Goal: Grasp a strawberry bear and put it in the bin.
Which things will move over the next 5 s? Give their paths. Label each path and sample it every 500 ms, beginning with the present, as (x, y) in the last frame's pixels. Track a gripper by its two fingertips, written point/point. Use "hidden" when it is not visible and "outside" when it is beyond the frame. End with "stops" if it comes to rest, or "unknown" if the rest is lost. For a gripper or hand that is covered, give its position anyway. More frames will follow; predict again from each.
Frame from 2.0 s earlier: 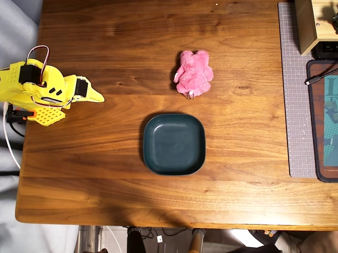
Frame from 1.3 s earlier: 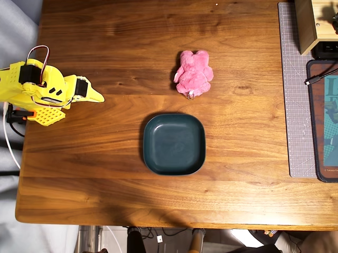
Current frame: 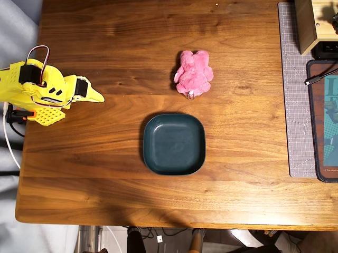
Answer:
pink plush bear: (194, 74) (194, 74) (194, 74) (194, 74) (194, 74) (194, 74) (194, 74) (195, 74) (192, 73) (187, 70) (188, 71)
yellow robot gripper: (104, 100)/(101, 100) (104, 100)/(101, 100) (125, 96)/(117, 97) (174, 65)/(145, 72) (190, 61)/(161, 65) (202, 74)/(171, 76) (205, 77)/(174, 79) (204, 71)/(175, 75) (199, 76)/(177, 79) (190, 73)/(178, 75) (188, 73)/(178, 75)

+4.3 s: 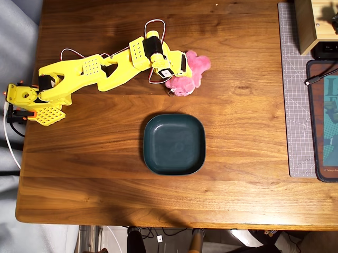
pink plush bear: (188, 73) (187, 67) (192, 86) (189, 117) (184, 131) (179, 140) (179, 142) (182, 146) (184, 149) stops
yellow robot gripper: (191, 76)/(178, 78) (188, 68)/(178, 71) (191, 91)/(181, 92) (187, 122)/(177, 120) (182, 136)/(172, 132) (178, 145)/(168, 141) (177, 145)/(167, 141) (170, 137)/(162, 135) (152, 123)/(146, 121) (88, 80)/(86, 81) (104, 95)/(102, 96)

